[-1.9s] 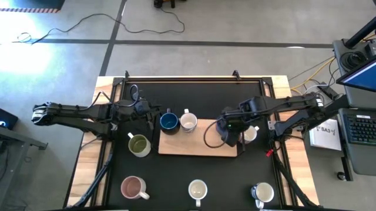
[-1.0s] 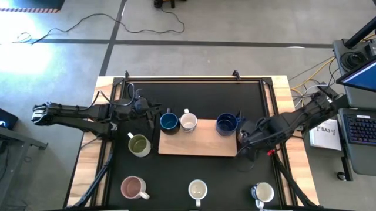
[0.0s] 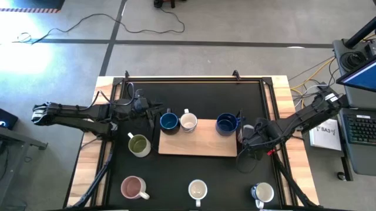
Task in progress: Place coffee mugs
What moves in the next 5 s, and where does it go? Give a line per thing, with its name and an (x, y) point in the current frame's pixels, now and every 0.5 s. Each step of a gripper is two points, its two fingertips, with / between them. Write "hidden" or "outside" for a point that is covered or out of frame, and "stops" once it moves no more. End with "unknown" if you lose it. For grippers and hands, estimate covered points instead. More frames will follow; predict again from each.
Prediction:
white mug: (248, 134) (248, 134) (248, 134) (250, 132) (255, 124) (256, 113) (250, 102) (235, 94) (219, 99) (210, 111) (208, 119)
right gripper: (246, 135)/(250, 144) (246, 137)/(249, 143) (247, 139)/(248, 142) (249, 137)/(250, 140) (253, 128)/(254, 131) (253, 116)/(254, 119) (249, 105)/(250, 108) (236, 97)/(237, 100) (221, 101)/(222, 104) (214, 112)/(216, 114) (212, 120)/(215, 122)

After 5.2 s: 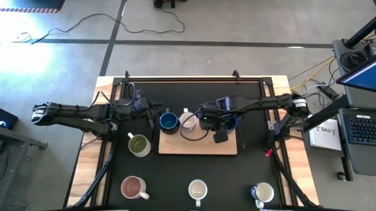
cream mug with green interior: (139, 145) (139, 145) (139, 145) (139, 145) (139, 145) (139, 145) (139, 145) (139, 145) hidden (137, 136) (137, 130)
left gripper: (154, 128)/(149, 128) (154, 128)/(149, 128) (154, 128)/(149, 128) (153, 129)/(148, 128) (150, 131)/(143, 131) (143, 138)/(133, 137) (140, 145)/(130, 145) (139, 147)/(130, 149) (136, 145)/(132, 147) (135, 139)/(132, 141) (134, 133)/(132, 134)

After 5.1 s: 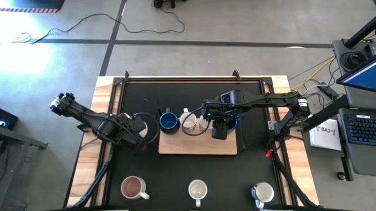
cream mug with green interior: (137, 129) (143, 147) (150, 159) (156, 172) (160, 171) (161, 171) (161, 171) (161, 171) (163, 171) (166, 173) (170, 176)
left gripper: (134, 131)/(132, 133) (140, 149)/(138, 151) (147, 162)/(145, 164) (153, 175)/(151, 176) (157, 174)/(155, 176) (158, 174)/(156, 176) (158, 174)/(155, 176) (158, 174)/(155, 176) (159, 175)/(157, 177) (162, 176)/(160, 178) (166, 178)/(163, 180)
right gripper: (212, 118)/(221, 122) (212, 118)/(221, 122) (213, 120)/(221, 125) (213, 123)/(222, 127) (214, 128)/(223, 132) (216, 133)/(224, 137) stops

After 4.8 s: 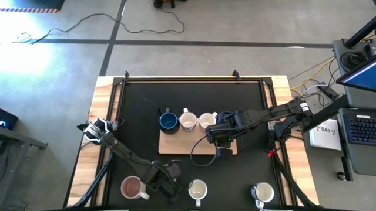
cream mug with green interior: (167, 173) (173, 179) (174, 182) (174, 180) (174, 178) hidden hidden hidden hidden hidden hidden
left gripper: (164, 176)/(162, 178) (169, 181)/(166, 183) (169, 184)/(167, 186) (170, 183)/(168, 184) (170, 181)/(168, 183) (170, 174)/(168, 176) (170, 164)/(168, 166) (170, 154)/(168, 155) (169, 149)/(167, 150) (166, 146)/(164, 148) (164, 145)/(162, 147)

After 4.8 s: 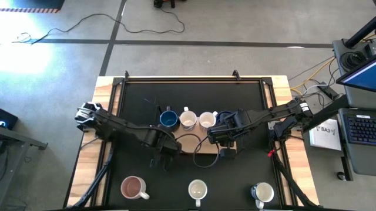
blue and white patterned mug: (262, 193) (262, 193) (262, 193) (262, 193) (262, 193) (262, 193) (262, 193) (262, 193) (262, 193) (262, 193) (250, 192)
left gripper: (164, 145)/(162, 147) (164, 145)/(162, 147) (166, 145)/(161, 147) (168, 147)/(158, 151) (166, 153)/(156, 158) (165, 163)/(155, 167) (167, 163)/(157, 167) stops
right gripper: (219, 135)/(227, 139) (219, 135)/(227, 139) (219, 135)/(227, 139) (221, 138)/(229, 142) (230, 147)/(237, 152) (243, 164)/(252, 170) (252, 177)/(262, 182) (261, 190)/(272, 195) (264, 192)/(271, 195) (266, 191)/(269, 193) (254, 189)/(257, 190)

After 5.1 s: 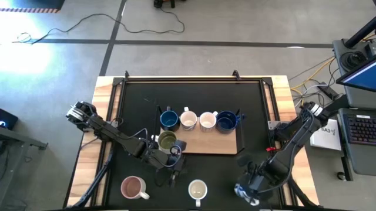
blue and white patterned mug: (247, 192) (234, 176) (229, 160) (226, 148) (226, 145) (226, 144) stops
left gripper: (168, 164)/(158, 168) (166, 165)/(156, 169) (164, 166)/(154, 169) (166, 161)/(156, 164) (167, 160)/(157, 162) (169, 158)/(159, 161) stops
right gripper: (252, 188)/(255, 190) (239, 171)/(241, 173) (232, 155)/(235, 156) (229, 143)/(232, 145) (227, 139)/(230, 141) (227, 138)/(230, 139) (227, 137)/(230, 138) stops

